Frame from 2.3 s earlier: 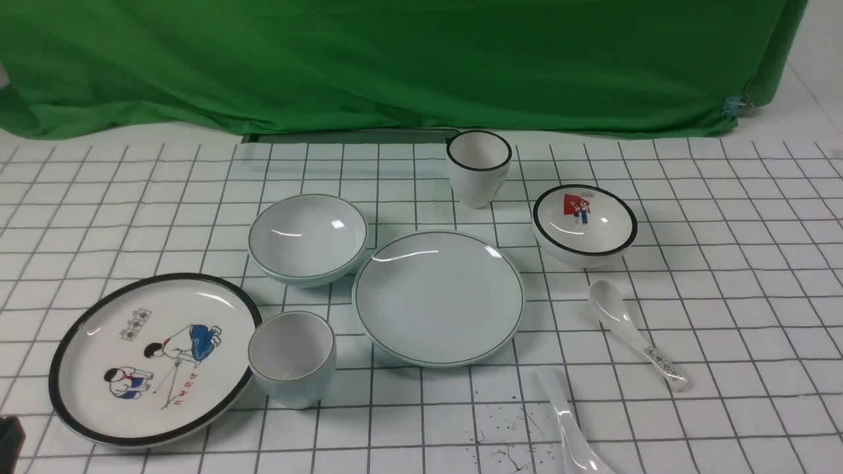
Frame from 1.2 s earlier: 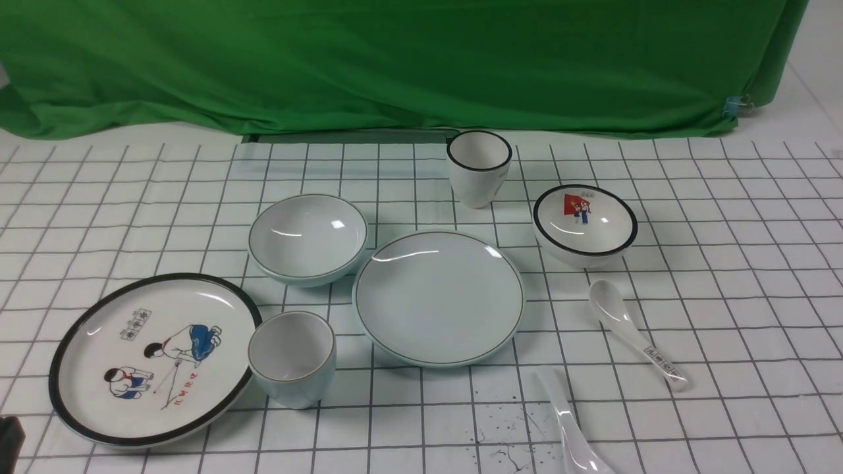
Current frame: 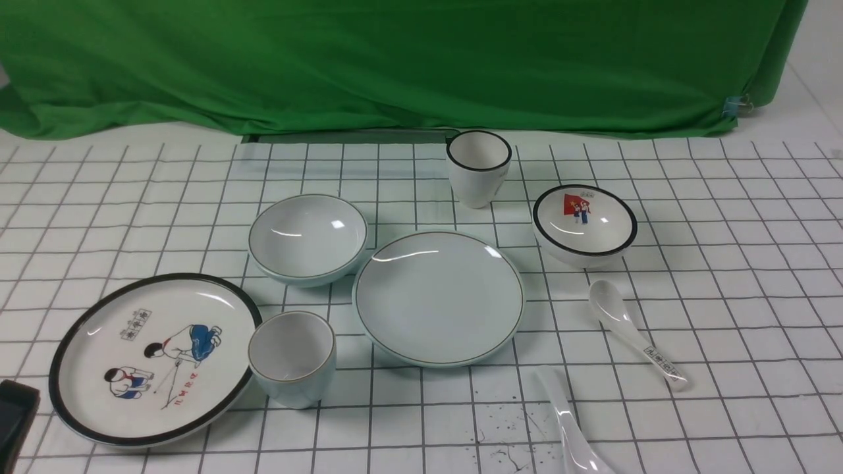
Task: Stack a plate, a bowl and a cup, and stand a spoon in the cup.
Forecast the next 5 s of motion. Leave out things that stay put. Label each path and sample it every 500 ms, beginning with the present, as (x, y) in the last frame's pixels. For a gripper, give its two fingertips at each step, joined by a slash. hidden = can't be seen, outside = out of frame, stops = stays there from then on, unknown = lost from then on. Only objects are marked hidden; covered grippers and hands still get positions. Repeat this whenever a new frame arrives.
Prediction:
pale blue bowl: (307, 240) (307, 240) (307, 240) (306, 240) (304, 240) (343, 198) (401, 204) (456, 279) (448, 279) stops
robot's left gripper: (22, 394)/(22, 393) outside (69, 308)/(72, 309) (203, 222)/(245, 227) (239, 220)/(275, 224) (269, 202)/(272, 203) (403, 200)/(405, 200) (415, 256)/(419, 258) (355, 136)/(407, 157) (236, 268)/(296, 297) (258, 333)/(300, 353)
robot's right gripper: outside outside (783, 343)/(784, 342) (707, 339)/(708, 338) (704, 325)/(706, 324) (696, 304)/(697, 303) (726, 266)/(727, 265) (750, 255)/(752, 252) (747, 226)/(752, 222) stops

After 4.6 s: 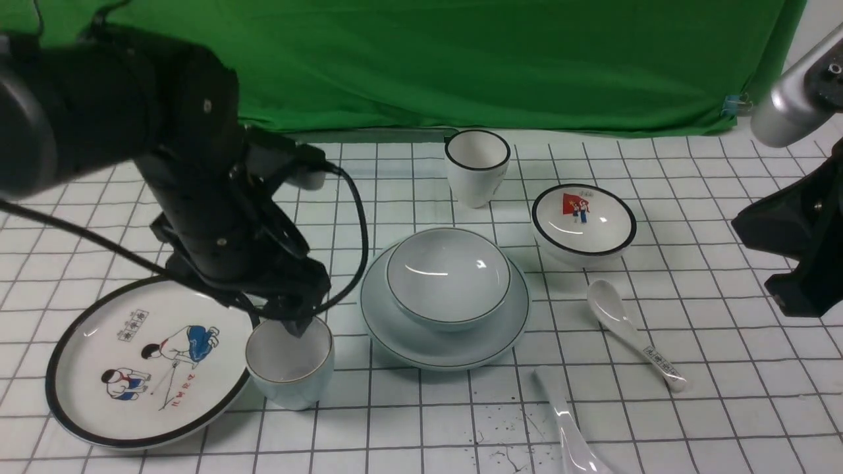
pale blue cup: (291, 359) (301, 355) (406, 240) (446, 257) (450, 269) stops
plain white spoon: (572, 429) (572, 429) (572, 429) (572, 429) (572, 429) (572, 429) (572, 429) (574, 431) (597, 409) (472, 188) (425, 188)
robot's left gripper: (239, 294)/(298, 322) (266, 342)/(291, 354) (367, 188)/(370, 189) (427, 247)/(429, 248) (416, 224)/(449, 240) outside (155, 181)/(155, 181) (125, 259)/(125, 259) (125, 258)/(125, 258) (138, 232)/(138, 232) (101, 296)/(101, 296)
robot's right gripper: (747, 226)/(752, 222) (746, 225)/(752, 220) (746, 224)/(751, 219) (752, 242)/(758, 236) (745, 248)/(764, 230) (660, 333)/(695, 299) (524, 397)/(569, 358) (527, 416)/(568, 386) (545, 373)/(559, 363) (441, 146)/(458, 137) (394, 148)/(410, 138)

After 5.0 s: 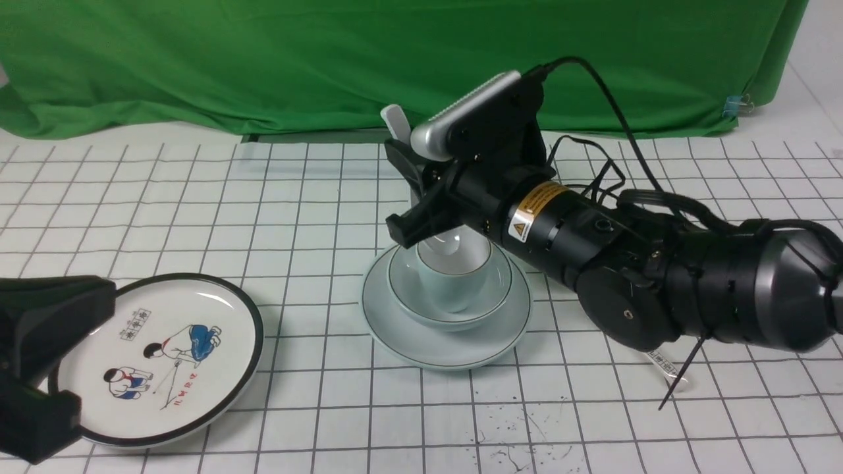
plain white spoon: (425, 188) (437, 215) (437, 226) stops
robot's left gripper: (101, 296)/(101, 296) (101, 296)/(101, 296) (101, 296)/(101, 296) (101, 296)/(101, 296) (101, 296)/(101, 297) (101, 296)/(101, 297) (101, 296)/(101, 297) (101, 296)/(101, 297) (104, 281)/(105, 282) outside (2, 429)/(3, 429)
robot's right gripper: (394, 148)/(410, 138) (411, 184)/(426, 175) (451, 140)/(466, 131) (706, 92)/(709, 90) outside outside outside outside outside stops

